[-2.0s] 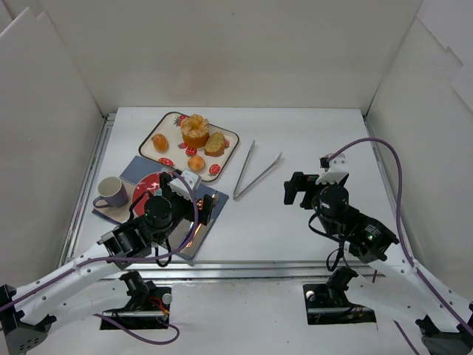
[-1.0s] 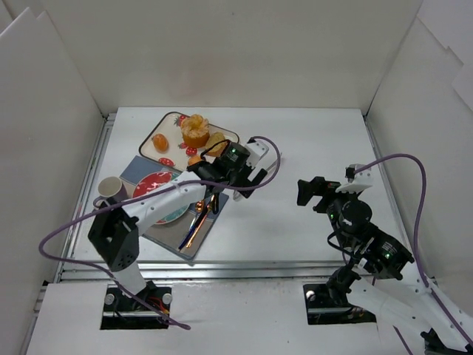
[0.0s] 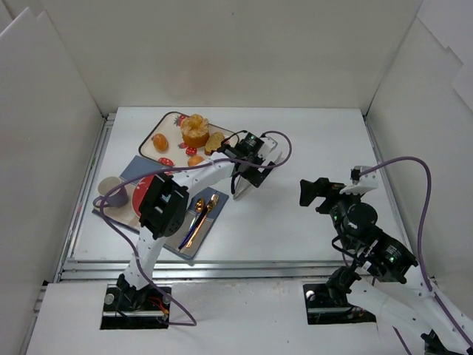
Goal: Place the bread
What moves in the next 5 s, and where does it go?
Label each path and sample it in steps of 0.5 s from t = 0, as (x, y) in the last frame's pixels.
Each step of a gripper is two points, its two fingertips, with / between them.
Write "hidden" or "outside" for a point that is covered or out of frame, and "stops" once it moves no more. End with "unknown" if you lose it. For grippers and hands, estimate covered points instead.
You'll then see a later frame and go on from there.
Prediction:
metal tongs: (253, 171) (253, 171) (253, 171) (252, 171) (252, 170) (251, 162) (244, 157) (220, 159) (201, 165) (193, 171) (190, 173)
left gripper: (245, 158)/(272, 165) (243, 160)/(268, 164) (244, 161)/(267, 165) (245, 162)/(267, 166) (246, 161)/(266, 165) (249, 151)/(265, 154) (246, 145)/(260, 149) (223, 145)/(237, 149) (204, 152)/(217, 156) (196, 157)/(208, 160) (191, 158)/(204, 162)

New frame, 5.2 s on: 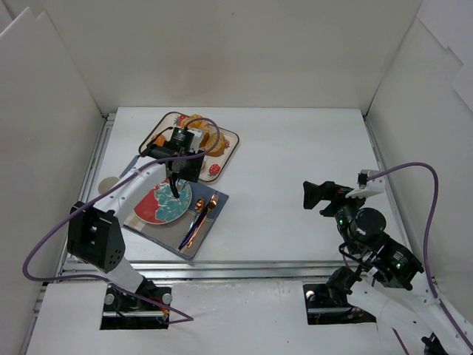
metal tongs: (189, 173) (190, 173) (187, 171) (176, 179) (162, 202) (160, 209) (161, 209) (178, 194) (208, 183) (237, 184) (245, 186)
left gripper: (189, 158)/(202, 162) (189, 158)/(202, 161) (187, 156)/(199, 159) (175, 164)/(187, 167) (160, 187)/(171, 189) (157, 195)/(170, 197) (157, 194)/(172, 196) (173, 179)/(188, 182) (205, 167)/(219, 171) (234, 168)/(248, 173) (242, 173)/(255, 178)

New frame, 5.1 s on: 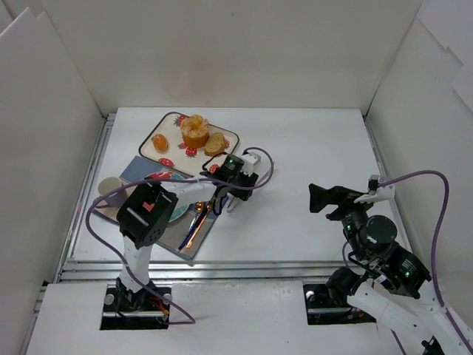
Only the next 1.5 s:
metal tongs: (245, 186) (253, 183) stops
left gripper: (242, 174)/(256, 179) (242, 171)/(261, 177) (241, 170)/(263, 176) (242, 160)/(265, 166)

